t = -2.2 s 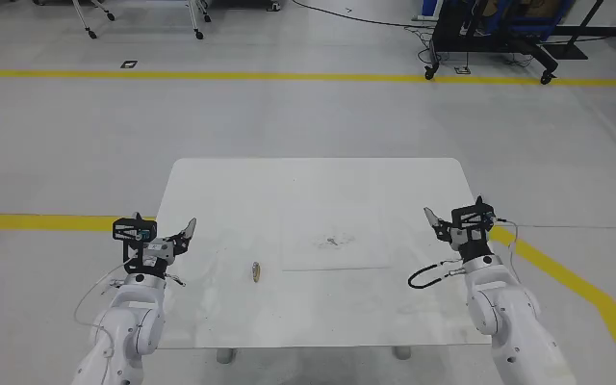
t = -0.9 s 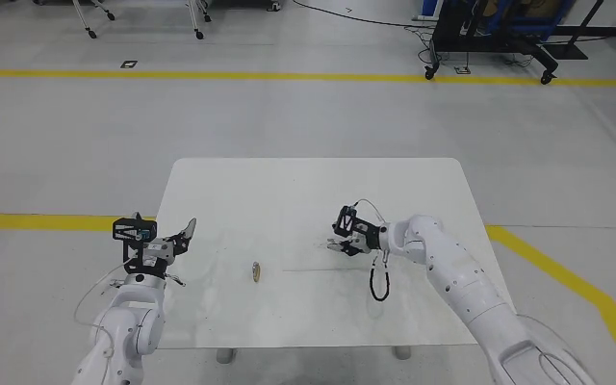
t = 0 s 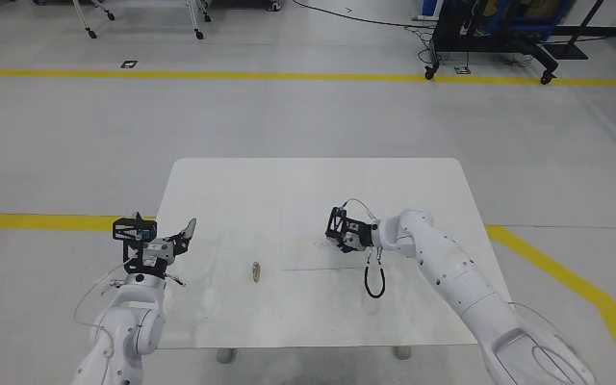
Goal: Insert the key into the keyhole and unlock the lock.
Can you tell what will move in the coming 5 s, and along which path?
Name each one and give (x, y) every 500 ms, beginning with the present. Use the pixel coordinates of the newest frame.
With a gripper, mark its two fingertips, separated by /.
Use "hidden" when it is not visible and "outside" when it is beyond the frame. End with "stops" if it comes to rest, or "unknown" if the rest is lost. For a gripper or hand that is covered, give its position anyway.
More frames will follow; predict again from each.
small silver key: (332, 242) (337, 228) (347, 218) (345, 216) (345, 214) (332, 207) (315, 208) (302, 210) (298, 211) stops
robot's left gripper: (138, 215)/(200, 221) (138, 215)/(200, 221) (138, 215)/(200, 221) (214, 206)/(249, 225) (249, 201)/(279, 224) (278, 210)/(260, 215) (290, 215)/(287, 220) (298, 217)/(299, 218) (296, 214)/(296, 214) (288, 208)/(288, 208) (288, 210)/(291, 211)
robot's right gripper: (327, 238)/(327, 238) (329, 227)/(329, 227) (344, 213)/(345, 213) (347, 207)/(347, 207) (348, 203)/(348, 203) (330, 196)/(330, 196) (320, 194)/(319, 194) (301, 202)/(301, 202) (299, 204)/(299, 204) (298, 210)/(298, 210) (296, 212)/(296, 212)

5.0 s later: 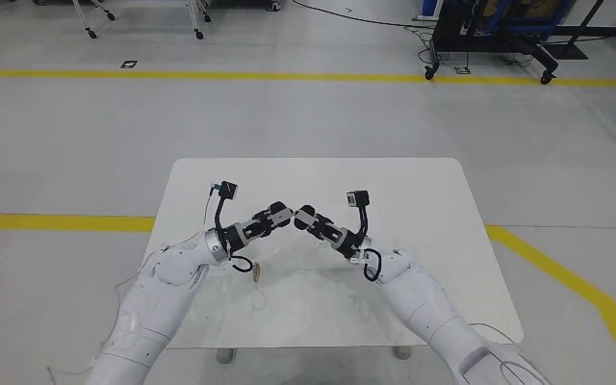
small silver key: (294, 213) (292, 212) (289, 210) (291, 223) (296, 228) (298, 227) (307, 224) (322, 218) (340, 211) stops
robot's left gripper: (288, 210)/(291, 211) (291, 210)/(291, 210) (286, 206)/(286, 206) (289, 218)/(289, 218) (298, 224)/(298, 224) (297, 223)/(297, 223) (298, 224)/(298, 224) (285, 217)/(293, 223) (254, 212)/(279, 229) (223, 264)/(265, 297) (244, 259)/(266, 273)
robot's right gripper: (296, 212)/(296, 212) (293, 214)/(293, 214) (302, 217)/(294, 214) (299, 229)/(305, 223) (295, 232)/(296, 231) (298, 230)/(298, 230) (300, 230)/(300, 230) (340, 214)/(340, 214) stops

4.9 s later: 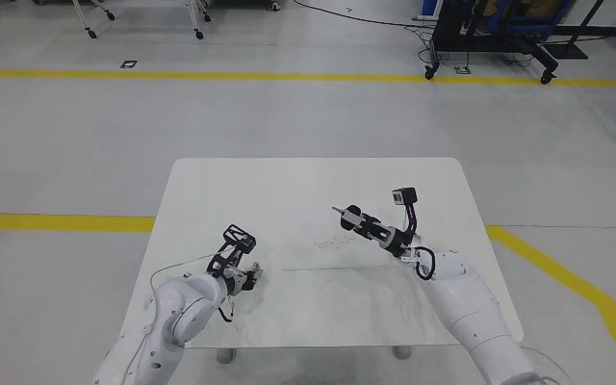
small silver key: (340, 211) (340, 211) (340, 211) (340, 211) (336, 203) (334, 196) (343, 193) (345, 193) (346, 192) (343, 197) (333, 212)
brass padlock: (256, 272) (256, 272) (258, 269) (281, 241) (284, 234) (287, 228) (289, 223) (294, 222) (300, 222) stops
robot's left gripper: (240, 258)/(266, 274) (257, 265)/(261, 267) (256, 264)/(257, 265) (281, 230)/(282, 230) (283, 226)/(283, 226) (292, 221)/(292, 221) (299, 212)/(299, 212) (311, 208)/(311, 208) (310, 215)/(310, 215) (311, 218)/(311, 217) (309, 211)/(309, 211)
robot's right gripper: (342, 213)/(342, 213) (342, 213)/(342, 213) (342, 213)/(342, 213) (342, 213)/(342, 213) (341, 206)/(340, 206) (334, 198)/(333, 198) (351, 197)/(351, 197) (361, 200)/(361, 201) (348, 194)/(348, 193) (349, 195)/(349, 195) (328, 214)/(328, 213)

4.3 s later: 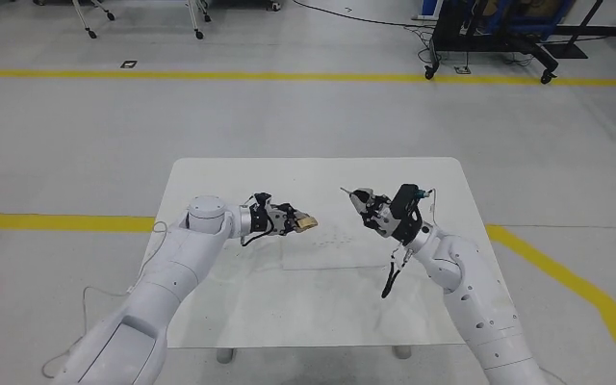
small silver key: (347, 192) (337, 206) (327, 221) (321, 230) (319, 229) (317, 228) (317, 227) (315, 218) (312, 208) stops
brass padlock: (303, 221) (304, 221) (305, 221) (305, 220) (306, 220) (306, 220) (306, 220) (306, 213) (303, 203) stops
robot's left gripper: (311, 218)/(311, 217) (310, 213)/(310, 213) (311, 216)/(311, 216) (311, 215)/(311, 215) (311, 216)/(311, 216) (311, 216)/(311, 216) (312, 217)/(312, 216) (311, 213)/(311, 212) (306, 198)/(306, 198) stops
robot's right gripper: (349, 195)/(350, 194) (336, 207)/(336, 207) (328, 227)/(328, 227) (322, 230)/(322, 230) (320, 227)/(320, 227) (319, 228)/(318, 227) (315, 225)/(315, 225) (317, 241)/(315, 206) (311, 241)/(334, 187) (309, 226)/(321, 203) (311, 224)/(320, 206)

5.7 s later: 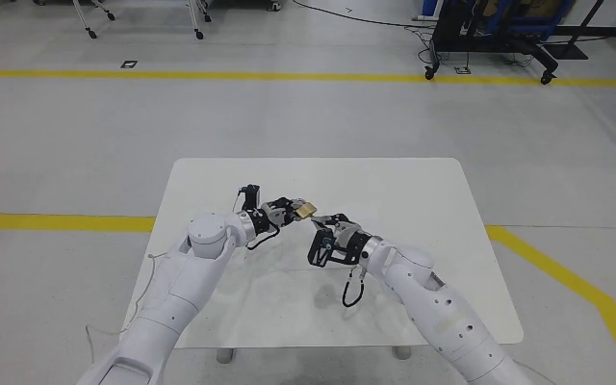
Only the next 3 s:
small silver key: (311, 214) (316, 212) (319, 217) (312, 230) (324, 235) (336, 237) (336, 236)
brass padlock: (302, 208) (306, 206) (309, 210) (307, 218) (318, 225) (328, 228) (327, 227)
robot's left gripper: (306, 202)/(306, 202) (308, 199)/(308, 199) (308, 201)/(308, 200) (307, 204)/(307, 203) (324, 220)/(325, 220) (319, 223)/(330, 220) (287, 209)/(324, 201)
robot's right gripper: (313, 218)/(313, 217) (321, 212)/(322, 212) (322, 218)/(325, 212) (356, 225)/(388, 180) stops

